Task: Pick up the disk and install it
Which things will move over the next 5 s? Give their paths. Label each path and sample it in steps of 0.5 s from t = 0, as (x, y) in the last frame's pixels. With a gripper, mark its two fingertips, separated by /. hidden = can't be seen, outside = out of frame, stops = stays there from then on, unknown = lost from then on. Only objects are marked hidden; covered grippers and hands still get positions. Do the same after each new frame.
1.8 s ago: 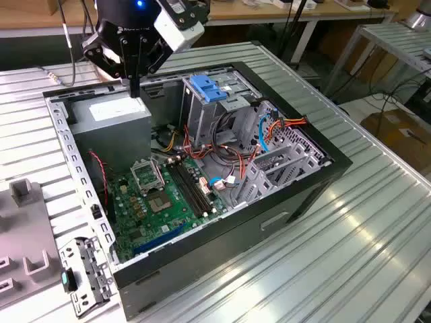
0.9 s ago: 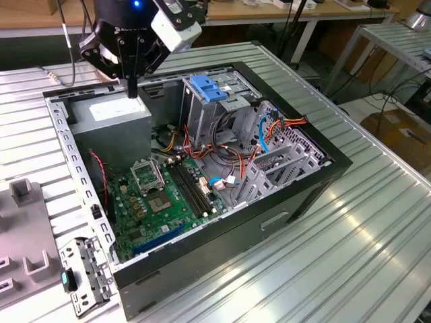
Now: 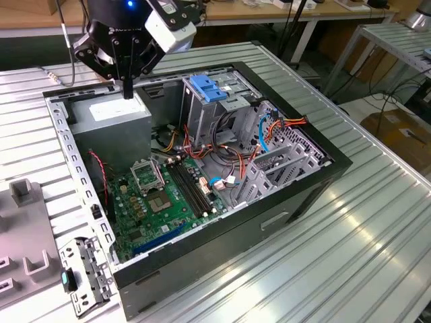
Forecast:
gripper: (130, 97)/(129, 97) (128, 97)/(128, 98) (127, 98)/(127, 98) (124, 98)/(123, 99) (120, 99)/(120, 99) (116, 100)/(115, 100) (111, 101)/(111, 101) (108, 102)/(108, 102) (105, 103)/(105, 103) (101, 104)/(101, 104) (96, 105)/(95, 105)

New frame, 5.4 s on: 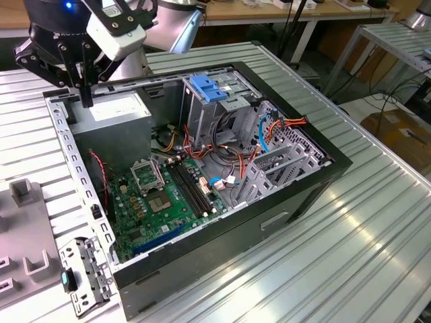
gripper: (90, 106)/(89, 106) (85, 107)/(85, 107) (81, 108)/(81, 108) (77, 109)/(77, 109) (73, 110)/(72, 110) (68, 111)/(67, 111) (64, 112)/(63, 112) (60, 112)/(59, 113) (55, 113)/(55, 114) (51, 114)/(51, 115) (46, 116)/(45, 116)

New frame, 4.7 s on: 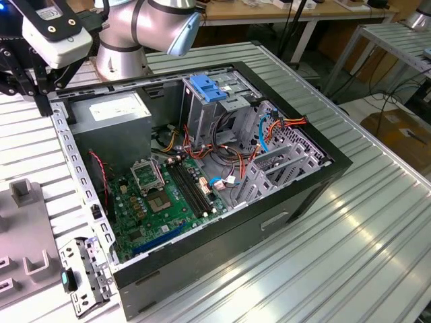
gripper: (49, 115)/(49, 115) (43, 116)/(42, 116) (38, 117)/(37, 117) (33, 118)/(32, 119) (26, 120)/(25, 120) (21, 121)/(20, 121) (14, 122)/(13, 123) (9, 124)/(8, 124) (2, 125)/(2, 125) outside outside

